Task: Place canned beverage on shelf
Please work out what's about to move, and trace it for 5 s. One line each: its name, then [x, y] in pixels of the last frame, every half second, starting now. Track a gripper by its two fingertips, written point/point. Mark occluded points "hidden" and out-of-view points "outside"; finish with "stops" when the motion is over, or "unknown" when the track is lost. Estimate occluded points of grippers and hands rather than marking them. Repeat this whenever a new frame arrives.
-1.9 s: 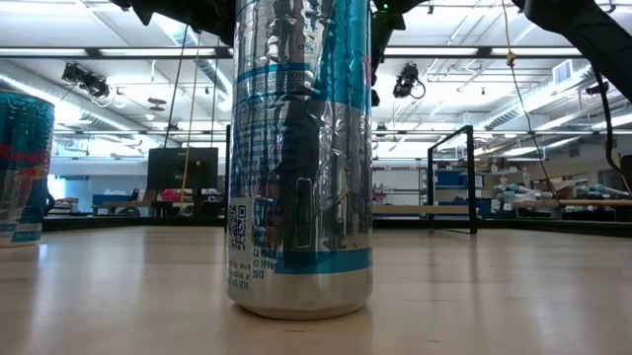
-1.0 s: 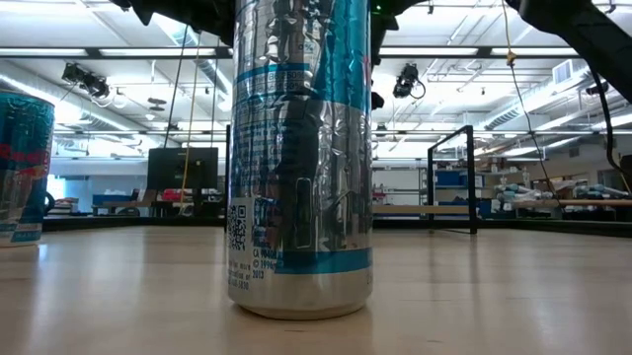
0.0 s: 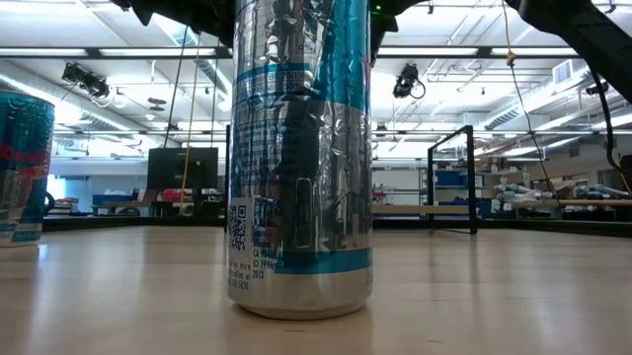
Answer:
robot's left gripper: [292, 51]/[294, 32] [292, 51]/[294, 33] [292, 52]/[293, 33] [292, 52]/[293, 33] [292, 52]/[293, 33] [292, 52]/[293, 33] [290, 58]/[290, 41] [282, 59]/[281, 43] [253, 39]/[253, 21] [243, 56]/[244, 36] [252, 75]/[250, 50]
robot's right gripper: [333, 118]/[334, 127] [334, 121]/[335, 128] [334, 124]/[335, 131] [334, 126]/[335, 133] [335, 129]/[336, 135] [341, 111]/[340, 118] [359, 49]/[353, 79] [404, 108]/[380, 138] [370, 110]/[342, 133] [366, 129]/[343, 143] [388, 163]/[367, 170]

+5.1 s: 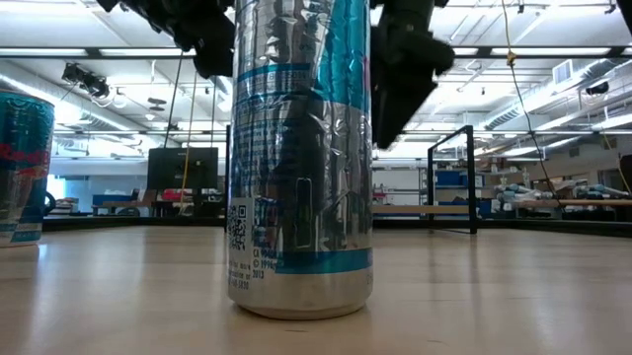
robot's left gripper: [254, 75]/[250, 49] [252, 113]/[245, 90] [277, 144]/[270, 123] [293, 159]/[287, 139] [292, 156]/[282, 133] [299, 147]/[277, 125] [320, 145]/[306, 122] [352, 164]/[348, 143] [361, 170]/[359, 149] [359, 167]/[358, 150] [331, 115]/[318, 93]
robot's right gripper: [384, 149]/[365, 156] [362, 51]/[361, 64] [355, 41]/[362, 53] [357, 41]/[361, 54] [360, 44]/[364, 58] [361, 46]/[365, 59] [362, 41]/[364, 58] [363, 41]/[365, 59] [363, 41]/[365, 59] [360, 39]/[363, 62] [350, 67]/[345, 86]

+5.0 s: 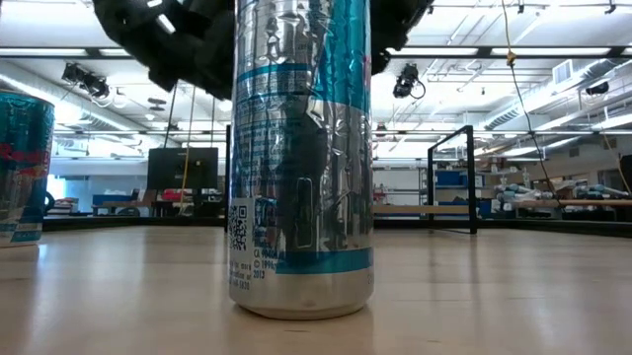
robot's left gripper: [331, 115]/[318, 93] [311, 86]/[288, 55] [306, 100]/[286, 72] [304, 103]/[282, 76] [304, 100]/[282, 72] [303, 89]/[280, 60] [302, 92]/[279, 63] [303, 97]/[283, 70] [302, 98]/[283, 73] [303, 100]/[281, 68] [300, 102]/[279, 68]
robot's right gripper: [350, 67]/[345, 86] [326, 13]/[312, 42] [308, 40]/[293, 66] [299, 54]/[287, 78] [295, 51]/[287, 74] [295, 50]/[291, 70] [294, 51]/[291, 71] [296, 56]/[292, 74] [294, 57]/[292, 74] [292, 64]/[295, 81] [302, 76]/[303, 90]

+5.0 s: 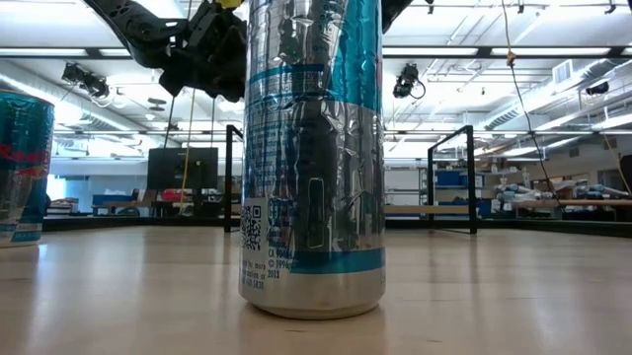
robot's left gripper: [300, 102]/[279, 68] [284, 63]/[262, 26] [265, 24]/outside outside [239, 2]/outside stops
robot's right gripper: [302, 76]/[303, 90] [299, 81]/[304, 92] [284, 61]/[293, 73] [280, 100]/[289, 108] [275, 128]/[285, 133] [271, 132]/[280, 138] [269, 135]/[278, 138] [264, 131]/[274, 135] [289, 77]/[295, 87] [362, 116]/[366, 123] [369, 165]/[380, 163]

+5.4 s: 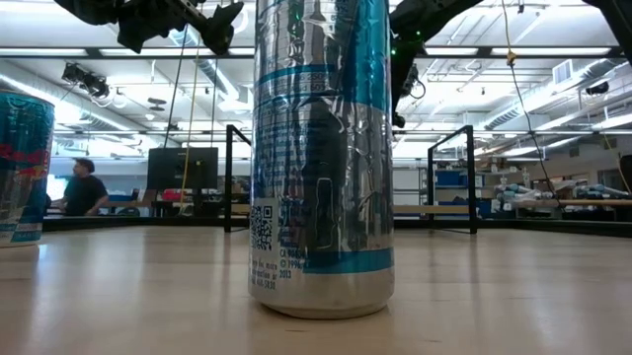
blue and silver Red Bull can: [322, 150] [322, 150] [322, 150] [322, 150] [322, 150] [322, 150] [322, 150] [322, 150] [322, 150] [326, 149] [338, 148]
robot's left gripper: [240, 5]/outside [241, 7]/outside [241, 9]/outside [241, 9]/outside [240, 11]/outside [243, 17]/outside [245, 20]/outside [251, 19]/outside [252, 18]/outside [249, 10]/outside [250, 10]/outside
robot's right gripper: [355, 160]/[367, 158] [353, 157]/[364, 157] [380, 116]/[387, 123] [376, 103]/[381, 116] [378, 58]/[375, 95] [383, 12]/[332, 62] outside/[326, 47] outside/[313, 14] outside outside/[257, 34] outside/[243, 32]

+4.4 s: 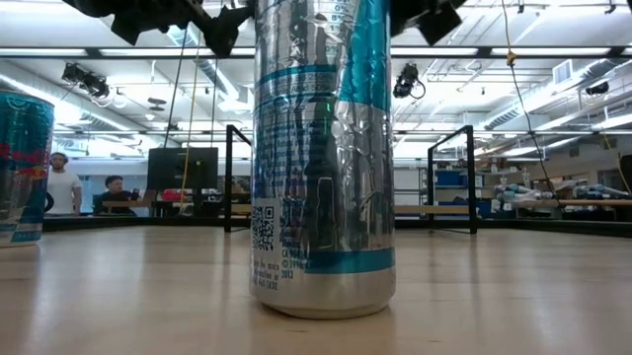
blue and silver Red Bull can: [323, 150] [340, 148] [330, 146] [330, 146] [318, 135] [306, 123] [313, 77] [357, 36] [381, 65] [370, 127] [394, 140]
robot's right gripper: outside/[262, 18] outside/[253, 28] outside/[269, 4] outside/[280, 32] outside/[279, 59] [354, 17]/[290, 57] [332, 14]/[301, 38] outside/[356, 7] [381, 35]/[383, 41] [367, 102]/[372, 110] [384, 110]/[389, 120]

